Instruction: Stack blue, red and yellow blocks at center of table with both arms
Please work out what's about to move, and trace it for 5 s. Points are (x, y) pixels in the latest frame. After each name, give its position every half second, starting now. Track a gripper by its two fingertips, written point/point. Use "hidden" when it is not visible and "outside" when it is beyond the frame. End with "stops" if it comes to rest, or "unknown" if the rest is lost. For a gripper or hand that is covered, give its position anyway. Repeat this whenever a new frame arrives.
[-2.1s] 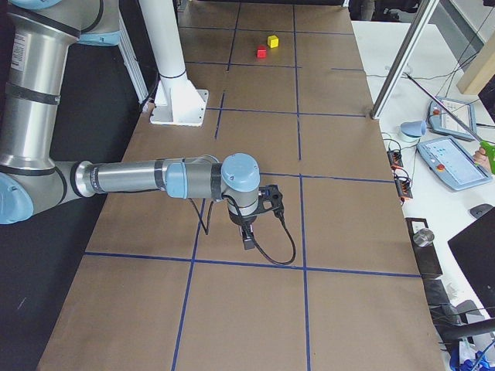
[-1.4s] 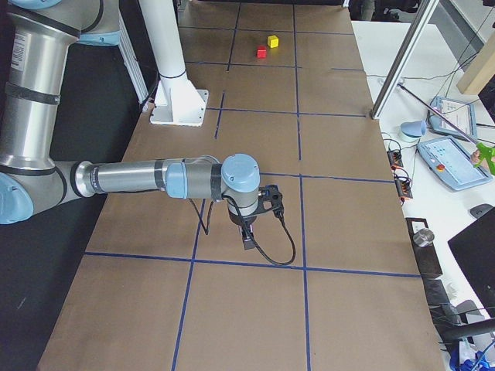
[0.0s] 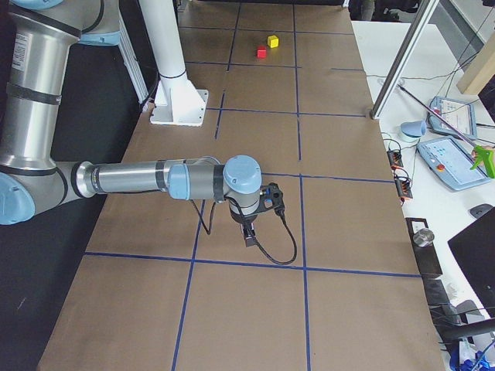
blue block: (271, 194) (271, 194) (271, 194) (271, 194) (271, 194) (274, 185) (276, 173) (273, 150) (270, 127) (268, 107) (267, 107)
robot's right gripper: (245, 210)/(252, 235) (265, 190)/(271, 212) (272, 179)/(276, 199) (269, 177)/(273, 196) (267, 183)/(272, 201) (267, 187)/(271, 200) (274, 165)/(276, 175) (271, 117)/(271, 126) (268, 101)/(266, 109) (266, 105)/(264, 112) (264, 104)/(263, 111)

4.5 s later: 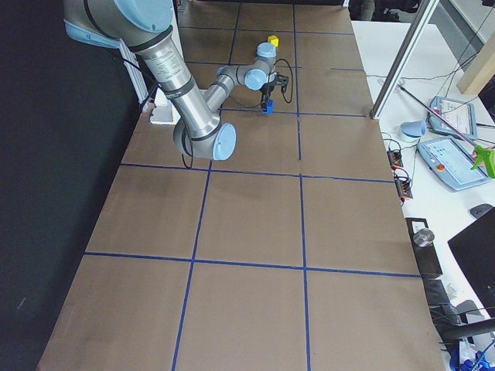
robot's left gripper: outside outside outside outside/(264, 3) (268, 18)/(266, 23) (263, 37)/(263, 43) (261, 43)/(262, 49) (260, 46)/(261, 53) (261, 50)/(261, 56) (261, 51)/(262, 57) (264, 55)/(264, 59)
robot's right gripper: (266, 105)/(264, 112) (265, 104)/(263, 111) (263, 104)/(262, 111) (266, 93)/(265, 106) (276, 89)/(274, 105) (278, 94)/(276, 111) (277, 95)/(275, 112) stops

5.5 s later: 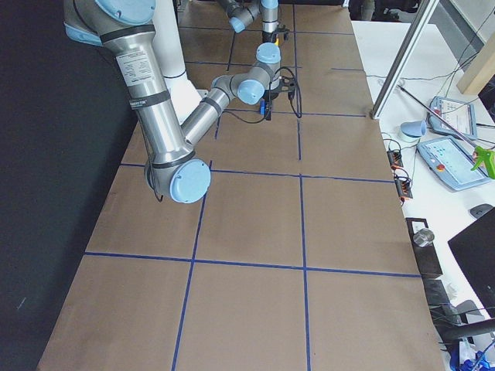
robot's left gripper: (269, 68)/(268, 72) (269, 85)/(269, 92) (272, 93)/(272, 100) (269, 98)/(268, 104) (269, 99)/(269, 106) (269, 97)/(270, 104) (269, 98)/(269, 104) (268, 98)/(268, 104) (268, 97)/(268, 105) (267, 92)/(267, 101) (270, 68)/(270, 75)
robot's right gripper: (271, 103)/(269, 120) (273, 108)/(270, 125) (274, 111)/(271, 128) stops

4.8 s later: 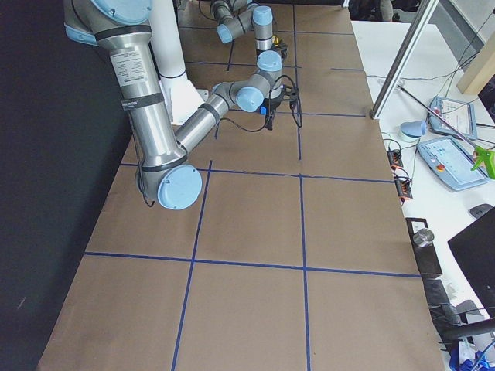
yellow block: (273, 42) (273, 42) (273, 42) (273, 42) (273, 42) (273, 42) (273, 42) (272, 43) (268, 50) (264, 57) hidden
robot's left gripper: (267, 79)/(267, 87) (274, 56)/(272, 63) (271, 35)/(269, 42) (269, 29)/(271, 35) (272, 33)/(278, 38) (272, 36)/(278, 41) (270, 39)/(275, 45) (270, 42)/(273, 46) (274, 45)/(276, 48) (266, 57)/(267, 61) (254, 72)/(254, 77)
robot's right gripper: (273, 112)/(270, 129) (273, 117)/(270, 134) (272, 120)/(270, 138) (273, 119)/(271, 136) (273, 118)/(270, 135) (273, 119)/(270, 136) (273, 120)/(270, 137) (272, 120)/(270, 138) (272, 120)/(270, 137) (272, 122)/(270, 140) (272, 129)/(270, 148)

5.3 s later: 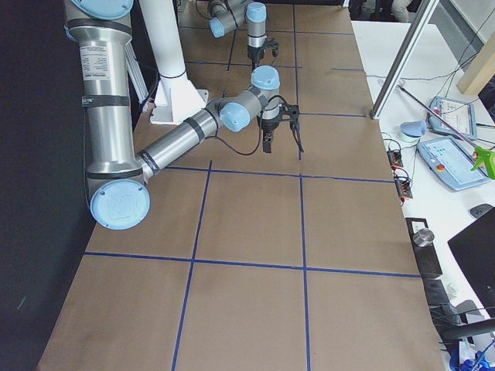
robot's left gripper: (256, 79)/(256, 85) (260, 84)/(260, 90) (262, 87)/(263, 93) (264, 89)/(265, 95) (266, 88)/(267, 94) (267, 88)/(267, 94) (267, 86)/(268, 95) (269, 79)/(271, 89) (274, 55)/(275, 63) (281, 23)/(277, 31) outside/(277, 1)
robot's right gripper: (271, 132)/(269, 151) (270, 134)/(268, 153) (270, 134)/(268, 153) (270, 134)/(268, 153) (270, 133)/(268, 152) (270, 134)/(268, 153) (270, 133)/(268, 152) (270, 134)/(268, 153) (271, 142)/(270, 161) (266, 172)/(267, 195) (257, 201)/(258, 227)

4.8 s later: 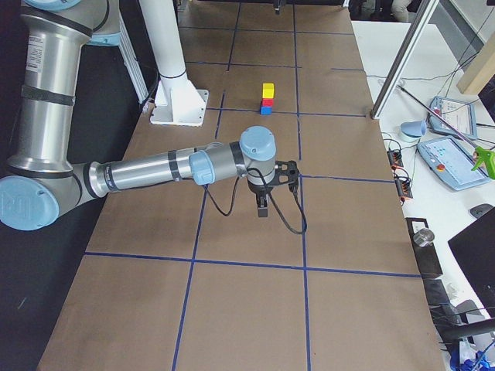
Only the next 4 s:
robot's left gripper: (284, 3)/(278, 10) outside outside outside outside outside stops
robot's right gripper: (260, 194)/(261, 219) (253, 206)/(255, 232) (250, 210)/(253, 236) (252, 208)/(255, 234) (253, 211)/(256, 237) (252, 212)/(255, 237) (245, 217)/(247, 243) stops

